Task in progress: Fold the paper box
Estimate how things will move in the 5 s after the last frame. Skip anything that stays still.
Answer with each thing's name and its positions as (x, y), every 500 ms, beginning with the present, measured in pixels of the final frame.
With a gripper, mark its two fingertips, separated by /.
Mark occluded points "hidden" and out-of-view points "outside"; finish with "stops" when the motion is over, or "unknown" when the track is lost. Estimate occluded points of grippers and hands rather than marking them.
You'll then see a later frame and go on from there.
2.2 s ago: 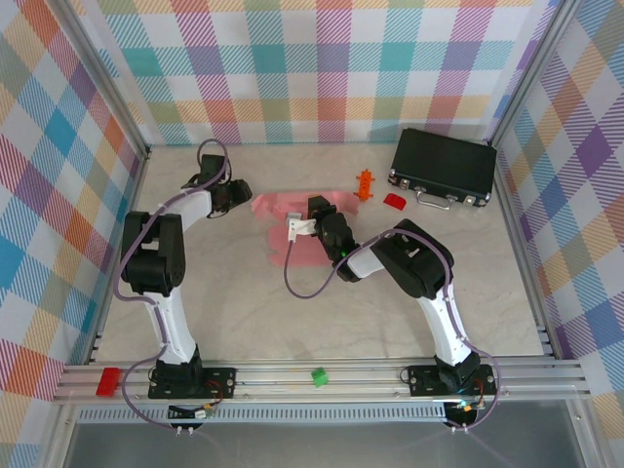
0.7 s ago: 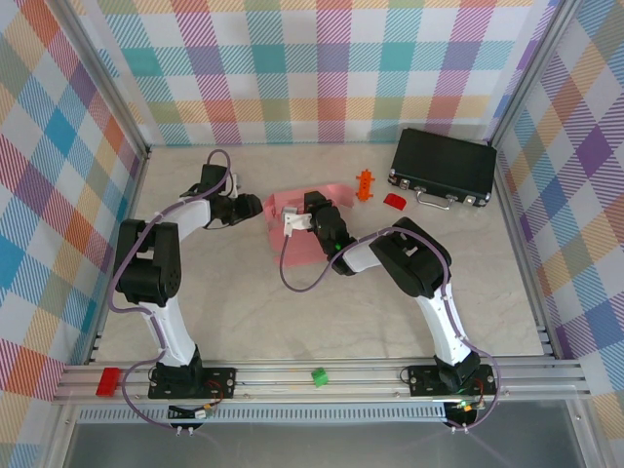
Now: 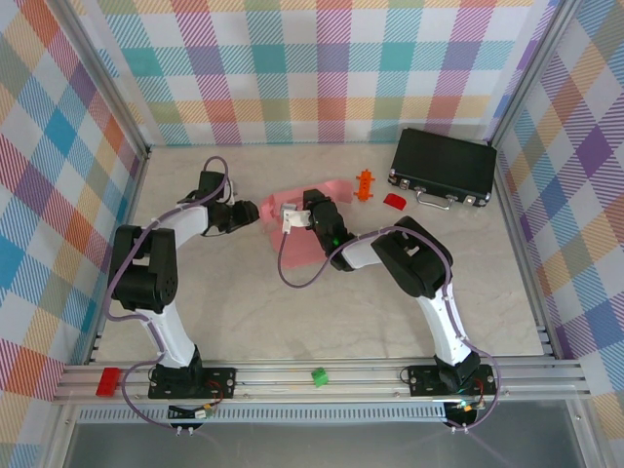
robot's left gripper: (244, 222)/(256, 217) (250, 219)/(261, 213) (255, 218)/(265, 213) (241, 217)/(255, 209) (256, 252)/(257, 252) (280, 260)/(281, 260) (289, 258)/(289, 258) (278, 262)/(278, 262) (268, 258)/(268, 258) (242, 227)/(252, 223) (230, 217)/(240, 211)

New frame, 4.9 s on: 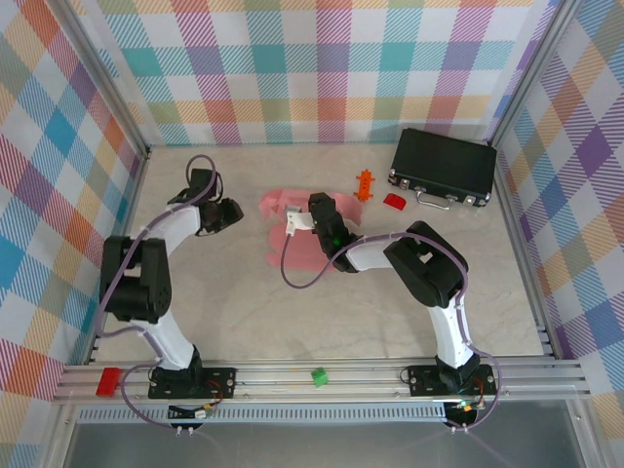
robot's left gripper: (227, 221)/(236, 215) (246, 207)/(256, 201) (257, 212)/(266, 207) (263, 213)/(272, 209) (272, 211)/(280, 208) (276, 209)/(283, 207) (279, 219)/(286, 217) (280, 210)/(288, 208) (284, 210)/(290, 210) stops

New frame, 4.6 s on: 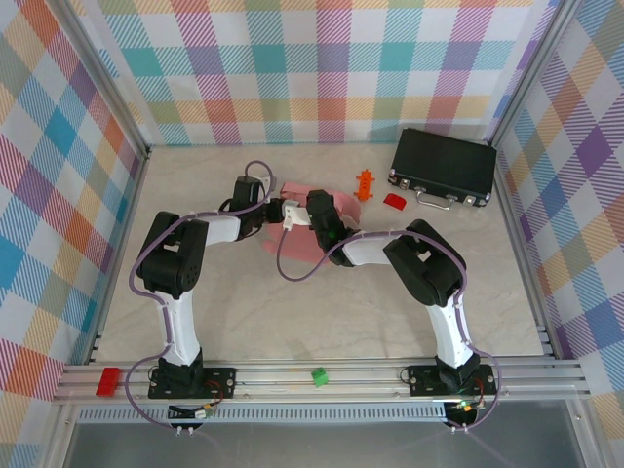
pink paper box: (309, 222) (308, 223) (305, 227) (299, 236) (299, 248) (302, 259) (300, 259) (300, 258) (298, 257) (301, 255) (305, 253)
robot's left gripper: (281, 207)/(288, 207) (285, 208)/(286, 208) (280, 209)/(281, 209) (271, 224)/(271, 224) (267, 233)/(268, 233) (273, 244)/(273, 244) stops
robot's right gripper: (315, 194)/(315, 192) (314, 195)/(314, 192) (312, 205)/(313, 188) (316, 220)/(329, 195) (374, 211)/(395, 202) (367, 238)/(383, 231) (359, 241)/(372, 235) (344, 240)/(354, 233) (329, 243)/(336, 236) (324, 242)/(331, 235) (326, 233)/(333, 229)

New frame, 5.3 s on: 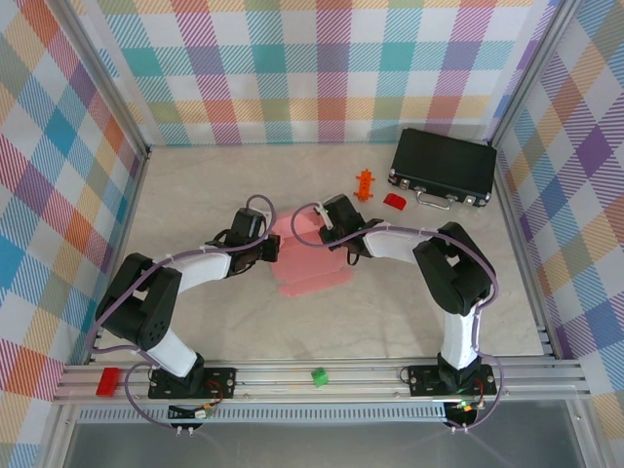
pink paper box: (308, 252) (311, 248) (311, 248) (311, 248) (311, 248) (311, 249) (309, 251) (307, 253) (306, 248) (300, 221) (291, 216)
robot's left gripper: (276, 244)/(276, 244) (278, 245)/(278, 245) (278, 245)/(278, 245) (278, 244)/(278, 244) (278, 244)/(278, 244) (278, 245)/(278, 245) (278, 245)/(278, 245) (277, 244)/(277, 244) (275, 243)/(275, 243) (269, 233)/(269, 233) (269, 249)/(269, 248)
robot's right gripper: (327, 231)/(332, 229) (328, 223)/(330, 222) (329, 223)/(330, 222) (329, 223)/(329, 223) (329, 224)/(330, 224) (327, 228)/(334, 227) (325, 229)/(336, 226) (323, 238)/(345, 230) (329, 242)/(354, 234) (350, 246)/(375, 246) (344, 248)/(363, 252)

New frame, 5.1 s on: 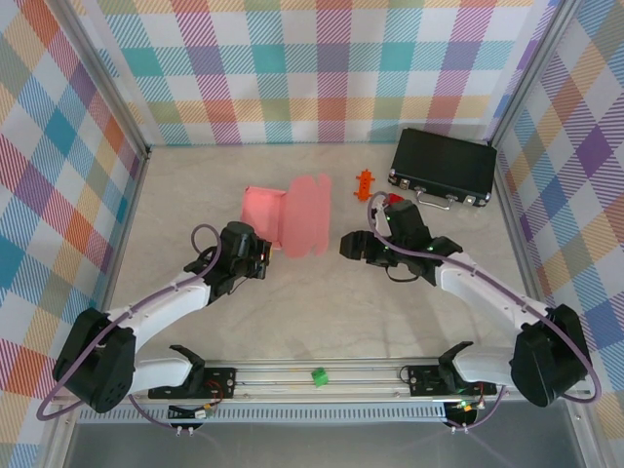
pink paper box: (289, 216) (289, 221) (291, 224) (294, 227) (297, 230) (303, 231) (308, 233) (313, 234) (308, 233) (305, 239) (308, 243)
robot's left gripper: (270, 248)/(270, 248) (272, 252)/(272, 252) (272, 257)/(272, 257) (275, 259)/(275, 259) (283, 264)/(283, 261) (287, 276)/(287, 252) (262, 267)/(270, 238) (242, 218)/(268, 212) (254, 226)/(263, 223) (260, 249)/(268, 246) (270, 261)/(278, 258)
robot's right gripper: (341, 247)/(357, 251) (333, 235)/(346, 238) (327, 224)/(339, 227) (326, 226)/(332, 228) (333, 230)/(334, 230) (343, 233)/(344, 233) (349, 223)/(350, 223) (343, 219)/(343, 218) (336, 212)/(336, 212) (326, 210)/(326, 209) (319, 210)/(320, 205)

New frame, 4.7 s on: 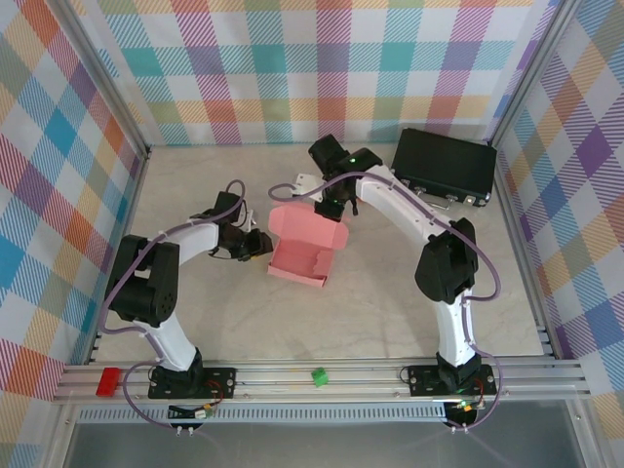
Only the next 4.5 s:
robot's left gripper: (263, 254)/(271, 251) (268, 261)/(276, 258) (263, 253)/(272, 250) (272, 257)/(281, 252) (283, 261)/(289, 257) (283, 263)/(289, 259) stops
robot's right gripper: (323, 210)/(323, 209) (320, 216)/(322, 204) (332, 215)/(342, 192) (354, 250)/(375, 248) (345, 259)/(357, 263) (340, 258)/(351, 261) (337, 257)/(344, 259) stops

